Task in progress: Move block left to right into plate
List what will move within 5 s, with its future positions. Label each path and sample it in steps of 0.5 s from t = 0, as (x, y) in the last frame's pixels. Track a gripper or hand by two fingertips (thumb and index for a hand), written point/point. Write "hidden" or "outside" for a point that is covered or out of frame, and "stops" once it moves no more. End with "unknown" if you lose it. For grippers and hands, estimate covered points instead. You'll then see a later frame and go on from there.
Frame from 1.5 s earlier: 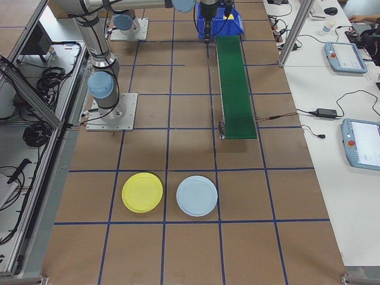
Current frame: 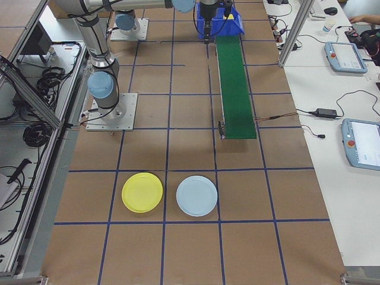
robot's left gripper: outside/(221, 3) (217, 7)/(217, 15) (213, 14)/(213, 21) (211, 17)/(212, 25) (211, 25)/(211, 28) (212, 24)/(212, 26) (219, 2)/(219, 5) outside/(226, 1) (230, 22)/(230, 24) (229, 31)/(229, 36) (230, 31)/(229, 38)

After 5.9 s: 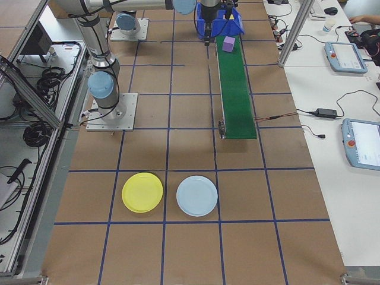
purple block: (229, 44) (229, 47) (229, 51) (230, 55) hidden hidden hidden hidden hidden hidden hidden
yellow block: (229, 18) (229, 18) hidden hidden hidden hidden (233, 12) (235, 9) (234, 14) (232, 19) (233, 22)
robot's left gripper: (236, 3)/(239, 10) (232, 9)/(237, 16) (232, 15)/(237, 21) (231, 20)/(236, 25) (232, 27)/(233, 28) (234, 23)/(235, 24) (238, 11)/(239, 12) (238, 13)/(239, 14) (237, 18)/(238, 18) (236, 25)/(236, 26) (236, 27)/(237, 28)
robot's right gripper: (206, 34)/(205, 47) (207, 34)/(206, 46) (209, 40)/(208, 52) (220, 54)/(219, 67) (234, 75)/(233, 90) (235, 94)/(234, 110) (234, 97)/(233, 114) stops

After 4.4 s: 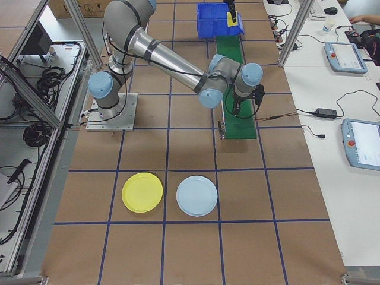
purple block: hidden hidden (235, 88) (235, 92) (236, 96) (236, 100) (237, 104) (237, 108) (230, 127) (220, 148) (209, 171)
yellow block: (232, 19) (232, 22) (233, 25) (231, 28) (230, 32) (231, 35) (232, 39) (232, 42) (233, 45) (233, 48) (234, 51)
robot's left gripper: (236, 24)/(236, 25) (236, 27)/(237, 28) (236, 29)/(236, 30) (235, 32)/(235, 33) (232, 30)/(233, 37) (232, 29)/(233, 37) (233, 14)/(233, 22) outside outside outside outside
robot's right gripper: (234, 98)/(232, 114) (234, 97)/(232, 114) (234, 97)/(232, 113) (234, 97)/(231, 113) (235, 97)/(232, 112) (237, 93)/(233, 109) (238, 97)/(234, 112) (236, 108)/(234, 113) (234, 114)/(234, 115) (225, 138)/(225, 140) (198, 180)/(198, 184)

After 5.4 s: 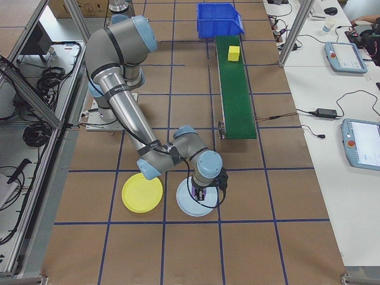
yellow block: (234, 53) (235, 57) (235, 61) (236, 65) (236, 67) hidden hidden hidden hidden hidden (240, 96)
human hand: (355, 24)/(351, 24) (355, 25)/(351, 24) (355, 25)/(351, 24) (354, 23)/(350, 22) (353, 21)/(349, 20) (352, 22)/(347, 18) (352, 22)/(345, 17) (352, 22)/(346, 17) (352, 22)/(348, 18) stops
robot's right gripper: (191, 186)/(192, 208) (191, 186)/(191, 208) (204, 160)/(203, 180) (226, 122)/(225, 140) (233, 105)/(233, 122) (235, 99)/(234, 116) (235, 100)/(235, 116) (235, 101)/(235, 117) (235, 101)/(235, 117) (236, 100)/(236, 117) (238, 94)/(237, 111)

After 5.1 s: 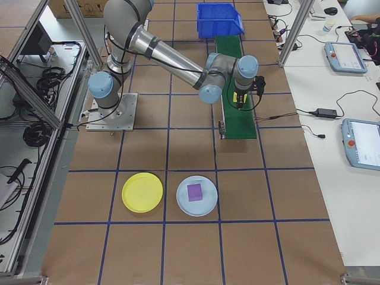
yellow block: (240, 96) (241, 99) (242, 102) (240, 105) (235, 108) (214, 127) (156, 184) (144, 189) stops
robot's left gripper: outside outside outside outside outside outside stops
robot's right gripper: (238, 93)/(237, 109) (239, 92)/(238, 108) (242, 95)/(240, 110) (240, 109)/(240, 113) (236, 108)/(236, 110) (206, 141)/(206, 144) (155, 186)/(154, 189) (136, 189)/(134, 195) (137, 184)/(132, 205) (137, 184)/(133, 205) (155, 172)/(155, 193)

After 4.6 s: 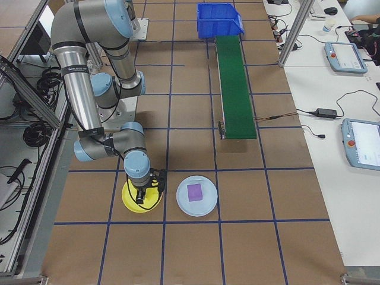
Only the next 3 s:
robot's right gripper: (137, 184)/(133, 205) (159, 167)/(160, 187) (183, 114)/(185, 132) (195, 67)/(195, 80) (198, 36)/(194, 47) stops

